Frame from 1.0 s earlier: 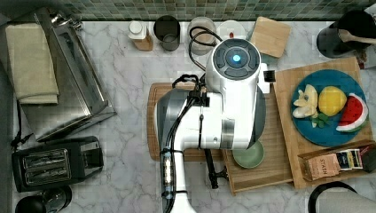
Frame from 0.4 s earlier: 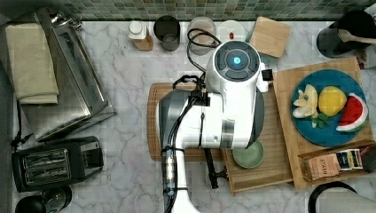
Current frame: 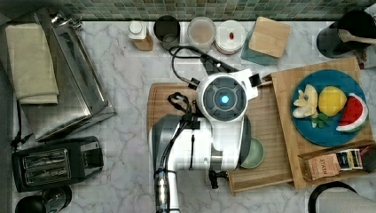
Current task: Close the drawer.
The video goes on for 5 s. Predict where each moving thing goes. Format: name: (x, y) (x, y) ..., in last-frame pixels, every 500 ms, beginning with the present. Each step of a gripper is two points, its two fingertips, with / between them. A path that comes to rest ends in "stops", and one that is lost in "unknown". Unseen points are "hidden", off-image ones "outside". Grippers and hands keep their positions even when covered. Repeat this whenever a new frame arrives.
wooden drawer with black handle: (251, 137) (251, 137) (251, 137) (251, 137) (251, 137) (251, 137) (256, 136) (269, 133) (288, 129) (306, 125) (310, 124)
small green bowl: (248, 152) (248, 152) (248, 152) (248, 152) (248, 152) (248, 152) (253, 151) (266, 148) (285, 145) hidden hidden
gripper: (212, 95)/(207, 92) (187, 112)/(183, 111) (176, 127)/(171, 128) (184, 126)/(179, 127) (190, 139)/(185, 140) (195, 149)/(190, 149) (206, 147)/(202, 148) (218, 144)/(214, 145) (238, 138)/(234, 139) (259, 133)/(255, 134) (261, 132)/(256, 132)

